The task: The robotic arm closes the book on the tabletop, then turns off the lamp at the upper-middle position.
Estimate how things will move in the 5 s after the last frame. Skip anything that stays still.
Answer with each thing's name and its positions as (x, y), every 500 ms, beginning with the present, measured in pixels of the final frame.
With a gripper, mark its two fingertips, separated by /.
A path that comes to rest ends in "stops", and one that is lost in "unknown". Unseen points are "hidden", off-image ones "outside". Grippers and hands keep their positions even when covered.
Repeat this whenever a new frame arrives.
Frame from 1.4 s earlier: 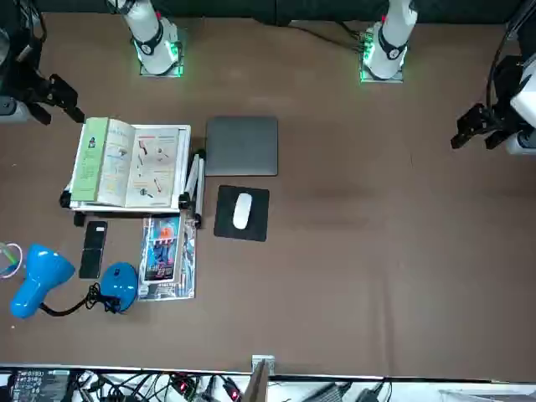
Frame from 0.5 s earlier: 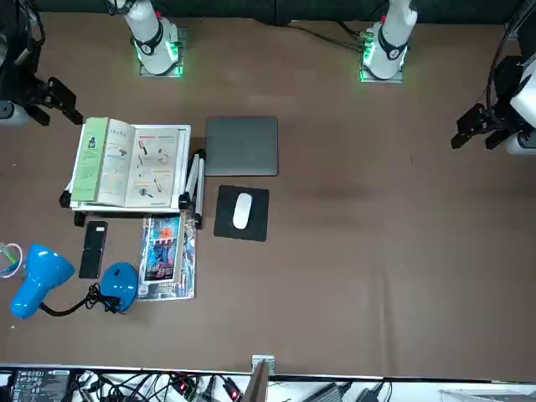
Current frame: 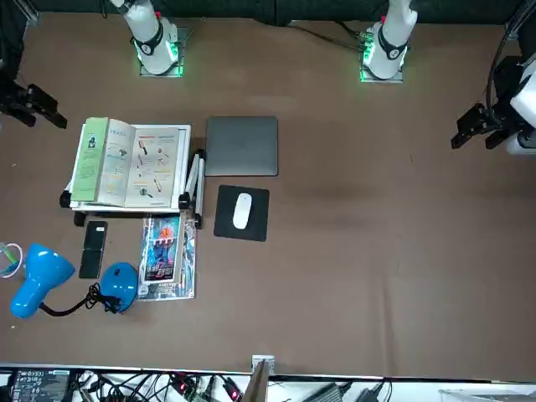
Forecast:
left gripper: (65, 126)/(33, 125) (61, 133)/(40, 129) (56, 139)/(47, 134) (54, 146)/(54, 138) (69, 152)/(69, 145) (80, 158)/(80, 153) (85, 158)/(84, 155) (85, 158)/(84, 154) (85, 158)/(85, 153) (88, 157)/(88, 153) (93, 157)/(93, 152)

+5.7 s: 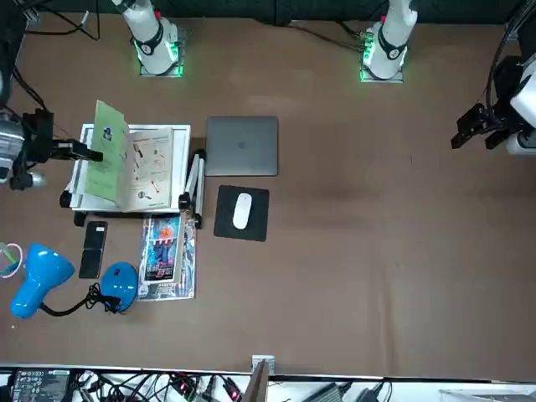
paperback book with colorful cover: (128, 160) (137, 162) (138, 161) (139, 160) (143, 162) (149, 163) stops
left gripper: (103, 159)/(103, 154) (119, 158)/(119, 153) (122, 155)/(122, 150) (124, 152)/(124, 147) (130, 156)/(130, 151) (146, 160)/(146, 155) (162, 162)/(162, 157) (167, 162)/(167, 157) (175, 167)/(175, 162) (182, 173)/(182, 168) (184, 175)/(184, 170)

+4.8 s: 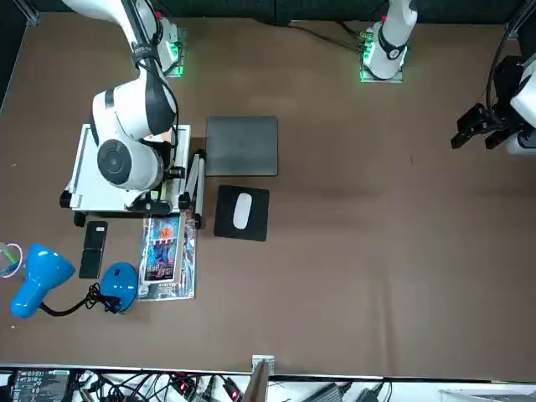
left gripper: (185, 175)/(185, 170) (182, 176)/(182, 171) (168, 176)/(168, 170) (156, 187)/(156, 181) (144, 207)/(144, 201) (132, 227)/(132, 222) (129, 240)/(129, 235) (128, 252)/(129, 248) (126, 260)/(128, 257) (123, 265)/(125, 262) (121, 267)/(124, 265)

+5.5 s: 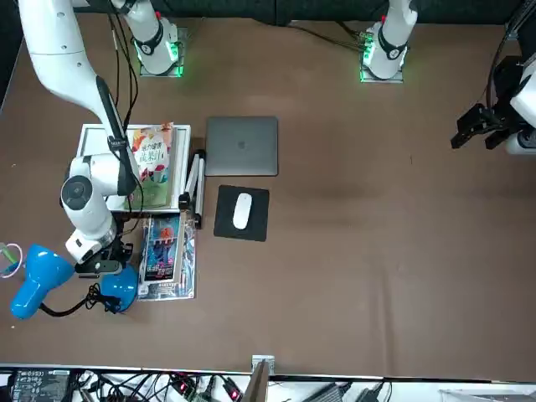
left gripper: (120, 269)/(122, 266) (119, 270)/(122, 268) (119, 271)/(121, 268) (119, 271)/(121, 268) (118, 271)/(121, 269) (118, 271)/(121, 269) (121, 270)/(124, 268) (126, 267)/(129, 264) (132, 264)/(134, 260) (130, 256)/(132, 252) (127, 247)/(129, 243)

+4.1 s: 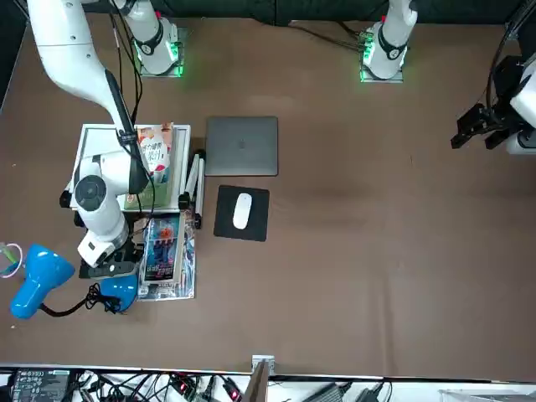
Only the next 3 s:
left gripper: (132, 263)/(135, 260) (130, 254)/(132, 251) (127, 246)/(129, 241) (121, 234)/(123, 227) (109, 216)/(113, 202) (99, 193)/(100, 172) (90, 163)/(67, 162)

